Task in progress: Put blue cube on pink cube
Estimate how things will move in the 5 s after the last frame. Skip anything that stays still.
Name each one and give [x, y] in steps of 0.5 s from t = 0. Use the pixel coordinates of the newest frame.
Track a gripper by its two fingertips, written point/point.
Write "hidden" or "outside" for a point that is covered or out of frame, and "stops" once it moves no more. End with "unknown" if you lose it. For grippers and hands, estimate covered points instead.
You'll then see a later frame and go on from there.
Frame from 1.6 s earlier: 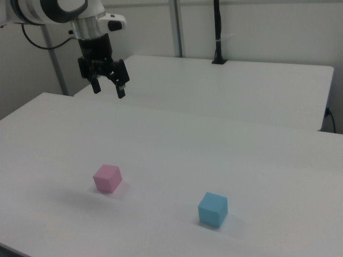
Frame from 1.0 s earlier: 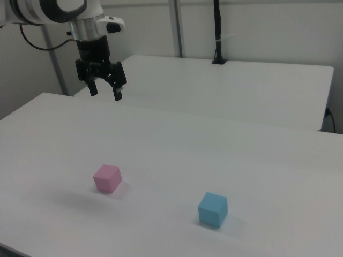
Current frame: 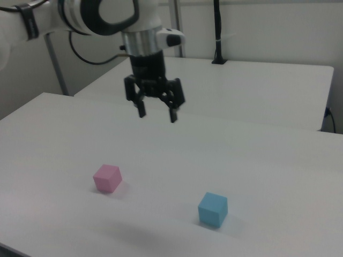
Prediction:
blue cube: [213, 210] [213, 210] [213, 210] [213, 210] [213, 210] [212, 209] [211, 207] [211, 182] [204, 146] [178, 123] [145, 110]
gripper: [173, 121]/[144, 117] [221, 143]/[190, 139] [227, 160]/[196, 156] [225, 197]/[197, 190] [222, 209]/[194, 201] [228, 217]/[200, 209] [220, 213]/[202, 207] [222, 199]/[203, 193] [216, 152]/[195, 147] [202, 131]/[182, 126] [151, 103]/[134, 100]

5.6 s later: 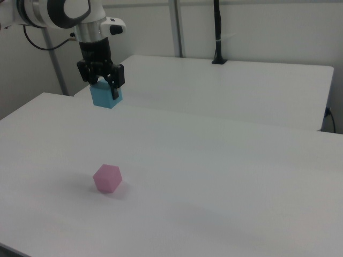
blue cube: [106, 94] [98, 100] [91, 117] [90, 135] [102, 155] [104, 159] [105, 163] stops
gripper: [116, 99]/[100, 96] [107, 105]/[91, 101] [86, 117]/[68, 114] [100, 143]/[84, 140] [111, 159]/[97, 156] [114, 162]/[99, 160] [114, 167]/[99, 165] [113, 168]/[99, 165] [116, 166]/[94, 163] [113, 165]/[91, 162] [112, 165]/[90, 162]

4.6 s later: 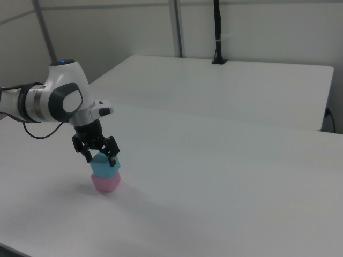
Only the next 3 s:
gripper: [113, 165]/[91, 162] [111, 163]/[90, 160] [108, 144]/[86, 142] [101, 103]/[78, 101] [106, 92]/[83, 90] [116, 102]/[93, 99] [121, 106]/[98, 101]

